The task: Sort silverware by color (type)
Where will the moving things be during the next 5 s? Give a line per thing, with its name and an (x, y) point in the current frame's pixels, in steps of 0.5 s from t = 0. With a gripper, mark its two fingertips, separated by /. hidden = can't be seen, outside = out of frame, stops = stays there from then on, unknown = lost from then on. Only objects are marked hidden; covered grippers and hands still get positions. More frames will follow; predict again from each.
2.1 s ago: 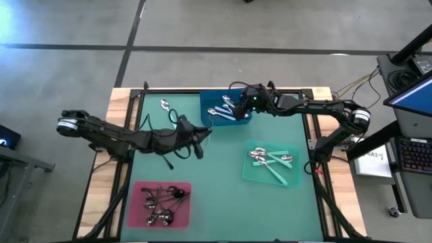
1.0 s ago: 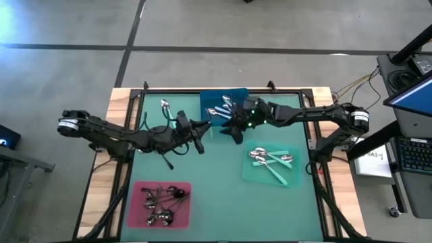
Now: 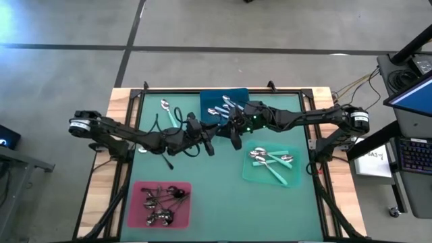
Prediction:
mint-handled spoon: (220, 124) (224, 119) (243, 134) (256, 152) (259, 157) stops
robot's left gripper: (220, 124)/(221, 125) (218, 124)/(220, 127) (201, 127)/(204, 130) (172, 128)/(174, 131) (160, 140)/(162, 142) (157, 150)/(160, 152) (161, 154)/(164, 155) (165, 158)/(168, 159) (163, 160)/(167, 160) (159, 161)/(162, 161) (160, 161)/(163, 161)
robot's right gripper: (216, 133)/(216, 130) (220, 125)/(220, 123) (247, 144)/(248, 143) (267, 163)/(268, 161) (268, 166)/(271, 159) (268, 166)/(271, 158) (269, 165)/(270, 156) (269, 164)/(269, 155) (269, 162)/(269, 153) stops

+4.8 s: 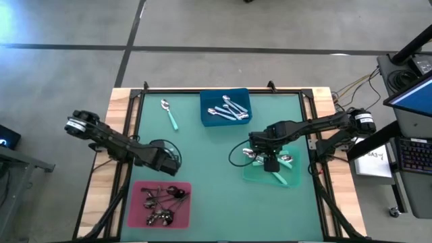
dark metal spoon: hidden hidden hidden hidden hidden hidden (164, 154) (167, 167) (170, 184) (167, 205) (171, 211)
robot's left gripper: (159, 160)/(163, 161) (162, 164)/(166, 164) (153, 162)/(157, 162) (157, 160)/(160, 160) (155, 159)/(159, 158) (156, 159)/(159, 158) (159, 160)/(159, 160) (168, 156)/(168, 156) (179, 179)/(179, 179) (158, 206)/(158, 206) (159, 203)/(159, 205)
robot's right gripper: (267, 162)/(267, 153) (266, 162)/(265, 153) (265, 162)/(264, 153) (264, 162)/(263, 153) (264, 162)/(262, 153) (263, 162)/(261, 153) (262, 162)/(261, 153) (262, 162)/(261, 153) (258, 162)/(258, 153) (257, 162)/(258, 153) (252, 161)/(255, 153)

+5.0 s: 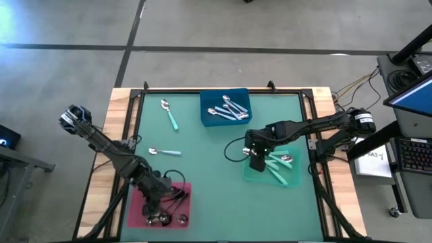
light-blue-handled spoon: (165, 152) (165, 152) (165, 152) (165, 152) (165, 152) (165, 152) (165, 151) (168, 144) (173, 133) (179, 122) (192, 113)
robot's left gripper: (159, 203)/(159, 205) (165, 180)/(164, 182) (169, 153)/(170, 155) (170, 151)/(170, 153) (176, 150)/(176, 152) (174, 150)/(175, 152) (174, 149)/(175, 156) (174, 153)/(174, 154) (177, 146)/(178, 147) (187, 120)/(188, 122) (202, 102)/(203, 103)
robot's right gripper: (252, 161)/(255, 153) (252, 161)/(255, 153) (252, 161)/(255, 153) (252, 161)/(255, 153) (252, 161)/(255, 153) (250, 161)/(253, 153) (250, 161)/(253, 153) (250, 161)/(253, 153) (249, 161)/(252, 153) (251, 160)/(247, 151) (234, 159)/(233, 150)

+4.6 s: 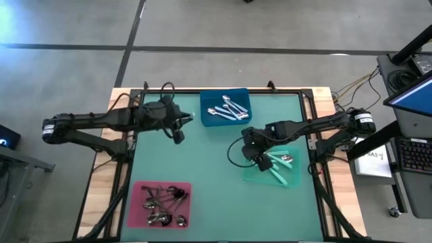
light-blue-handled spoon: (180, 119) (195, 111) (211, 103) (215, 100) (216, 100) (217, 100) (227, 104) (231, 107) stops
robot's left gripper: (190, 117)/(191, 118) (206, 100)/(207, 101) (216, 93)/(217, 94) (216, 91)/(217, 92) (217, 93)/(218, 94) (217, 93)/(218, 94) (207, 93)/(211, 99) (183, 95)/(188, 100) (171, 105)/(177, 106) (170, 117)/(176, 118) (172, 121)/(175, 122)
robot's right gripper: (250, 160)/(245, 151) (232, 159)/(232, 150) (225, 129)/(229, 122) (214, 106)/(217, 101) (211, 101)/(215, 97) (213, 97)/(214, 97) (227, 91)/(227, 91) (232, 100)/(234, 97) (230, 100)/(234, 95) (230, 103)/(235, 98) (231, 105)/(236, 99)

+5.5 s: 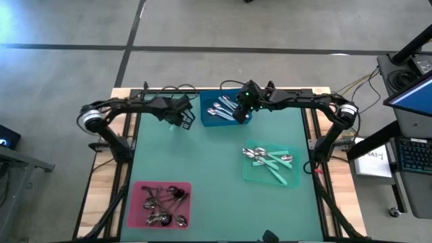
mint-handled spoon: (176, 115) (197, 105) (212, 106) (216, 107) (217, 107) (237, 127) (257, 151) (260, 158) stops
robot's left gripper: (176, 121)/(177, 121) (196, 111)/(197, 112) (205, 115)/(206, 116) (211, 115)/(212, 116) (211, 114)/(213, 116) (203, 119)/(205, 122) (196, 122)/(199, 126) (194, 121)/(196, 124) (184, 115)/(186, 118) (164, 110)/(166, 114) (160, 118)/(162, 121)
robot's right gripper: (235, 109)/(239, 103) (219, 115)/(222, 110) (210, 114)/(213, 109) (209, 109)/(213, 104) (211, 105)/(211, 105) (233, 125)/(233, 125) (255, 148)/(255, 148) (263, 157)/(263, 157) (270, 162)/(271, 158) (262, 151)/(262, 148) (256, 153)/(256, 150)

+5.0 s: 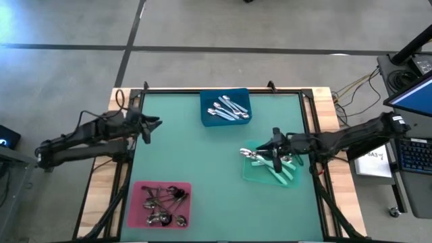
robot's left gripper: (160, 118)/(162, 121) (169, 125)/(170, 128) (172, 129)/(173, 132) (173, 132)/(174, 134) (174, 133)/(175, 135) (171, 133)/(172, 135) (166, 125)/(168, 127) (168, 125)/(170, 127) (170, 127)/(172, 129) (168, 123)/(169, 125) (167, 122)/(168, 124)

